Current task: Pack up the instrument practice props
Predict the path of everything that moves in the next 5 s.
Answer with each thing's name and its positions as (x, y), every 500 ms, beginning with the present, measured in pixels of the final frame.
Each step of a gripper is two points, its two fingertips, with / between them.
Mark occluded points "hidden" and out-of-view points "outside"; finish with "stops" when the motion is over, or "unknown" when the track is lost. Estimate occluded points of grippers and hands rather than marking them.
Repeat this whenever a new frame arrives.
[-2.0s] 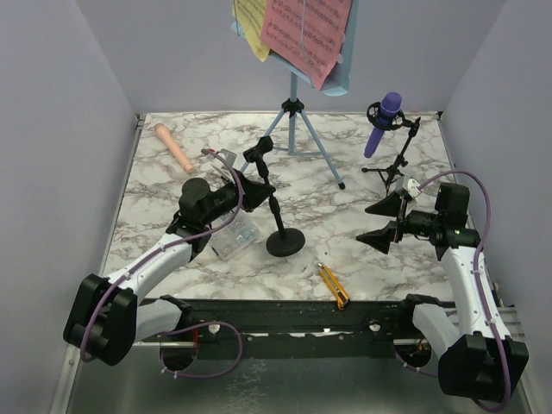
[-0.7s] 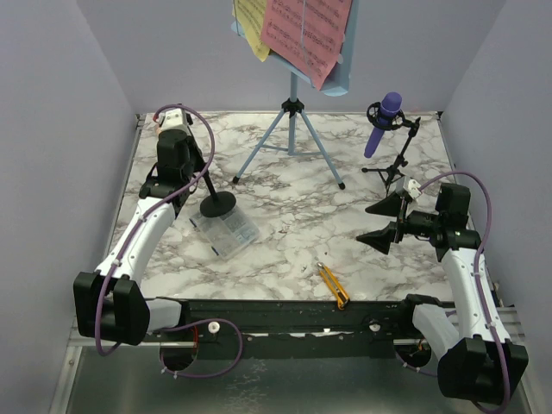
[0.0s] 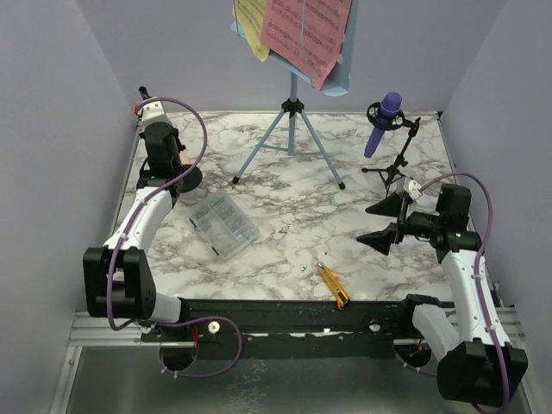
black round-base microphone stand: (171, 141) (159, 147) (152, 143) (149, 146) stops
robot's left gripper: (163, 132)/(164, 132) (152, 135)/(153, 135) (145, 131)/(145, 130) (135, 130)/(146, 125) (124, 135)/(152, 122) (127, 146)/(151, 126) (132, 155)/(152, 132) (157, 164)/(179, 144) (194, 179)/(213, 167) (204, 185)/(222, 178) (206, 187)/(225, 181)
robot's right gripper: (358, 237)/(366, 210) (358, 237)/(366, 210) (358, 237)/(366, 210) (358, 237)/(366, 210) (358, 237)/(366, 210) (358, 237)/(366, 210) (358, 237)/(367, 210) (358, 238)/(366, 211) (358, 238)/(367, 211) (364, 232)/(376, 209) (375, 227)/(391, 208)

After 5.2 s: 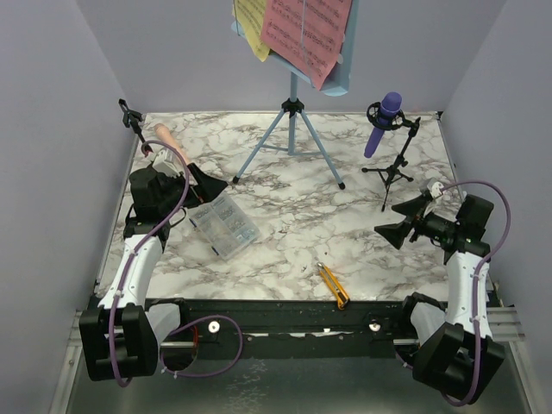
robot's left gripper: (208, 187)/(226, 182) (208, 187)/(227, 183) (214, 186)/(232, 184) (225, 185)/(242, 187) stops
robot's right gripper: (376, 227)/(392, 207) (376, 227)/(393, 207) (377, 225)/(394, 206) (395, 187)/(415, 166) (405, 158)/(424, 145) (406, 155)/(423, 145) (397, 156)/(408, 148) (400, 152)/(402, 150) (400, 150)/(402, 148) (400, 148)/(404, 145) (401, 143)/(403, 140)

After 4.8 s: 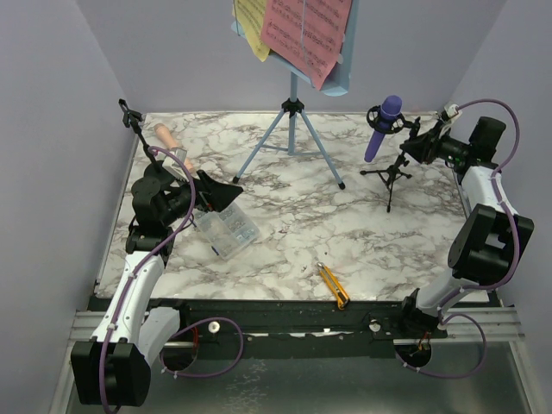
purple microphone: (382, 128) (379, 131) (373, 140) (350, 169) (339, 188) (337, 202) stops
black tripod microphone stand with shock mount: (392, 156) (389, 160) (381, 169) (359, 195) (348, 211) (347, 219) stops
robot's left gripper: (225, 184)/(242, 187) (225, 184)/(242, 187) (225, 184)/(242, 188) (225, 185)/(242, 188) (233, 186)/(247, 192) (273, 205)/(281, 223) (313, 201)/(319, 231) (326, 181)/(334, 217) (340, 180)/(347, 214) (343, 179)/(350, 207) (344, 182)/(349, 199)
robot's right gripper: (400, 146)/(404, 142) (400, 147)/(401, 145) (396, 152)/(397, 150) (371, 178)/(372, 175) (360, 193)/(361, 190) (359, 204)/(359, 201) (356, 220)/(358, 200) (355, 228)/(358, 201) stops

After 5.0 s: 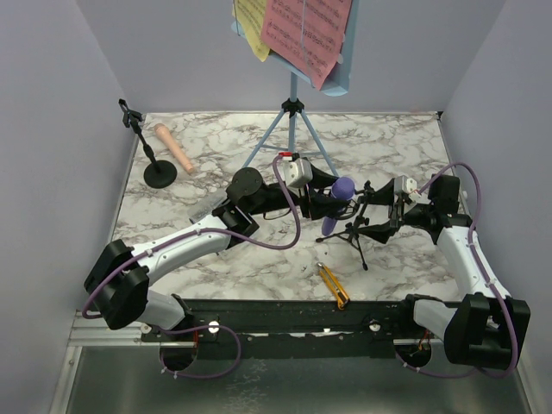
purple microphone: (337, 205) (340, 192) (344, 171) (343, 159) (339, 149) (328, 141) (314, 141) (301, 140) (283, 139) (251, 136) (217, 141)
robot's left gripper: (344, 182)/(349, 199) (347, 172)/(352, 190) (351, 142)/(358, 162) (347, 128)/(356, 148) (341, 118)/(351, 138) (323, 107)/(335, 128) (306, 112)/(318, 134) (294, 111)/(308, 132) (274, 110)/(292, 127) (242, 108)/(261, 116) (203, 113)/(219, 113)

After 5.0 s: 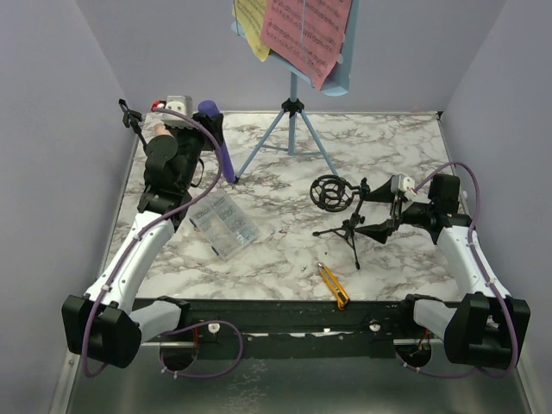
purple microphone: (216, 141) (197, 153) (188, 167) (182, 170) (176, 160) (179, 167) (181, 174) (186, 175) stops
robot's left gripper: (203, 113)/(220, 113) (180, 126)/(196, 124) (168, 139)/(184, 136) (169, 142)/(183, 140) (161, 136)/(175, 133) (164, 151)/(177, 148) (163, 156)/(176, 152) (160, 156)/(179, 151) (166, 152)/(186, 146) (192, 146)/(215, 142) (223, 179)/(241, 180)

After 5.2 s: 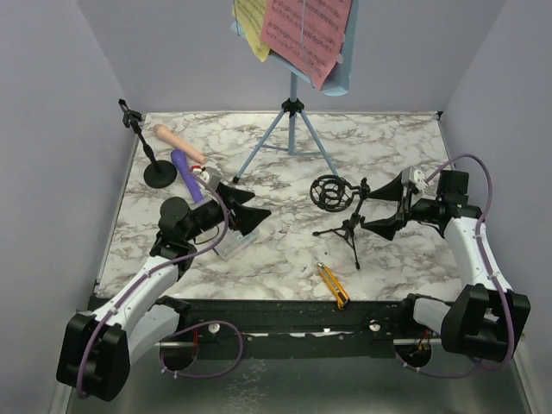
robot's left gripper: (254, 193)/(269, 209) (284, 218)/(297, 244) (300, 230)/(313, 257) (314, 226)/(327, 253) (322, 225)/(335, 251) (337, 218)/(347, 241) (346, 216)/(354, 235) (353, 218)/(358, 230) (356, 222)/(357, 225) (355, 216)/(357, 219) (354, 212)/(357, 216)
robot's right gripper: (362, 224)/(368, 195) (366, 222)/(372, 194) (365, 230)/(373, 202) (366, 230)/(373, 202) (366, 230)/(373, 202) (366, 230)/(373, 202) (366, 230)/(373, 202) (366, 230)/(373, 202) (366, 230)/(373, 202) (366, 224)/(370, 205) (361, 218)/(362, 207)

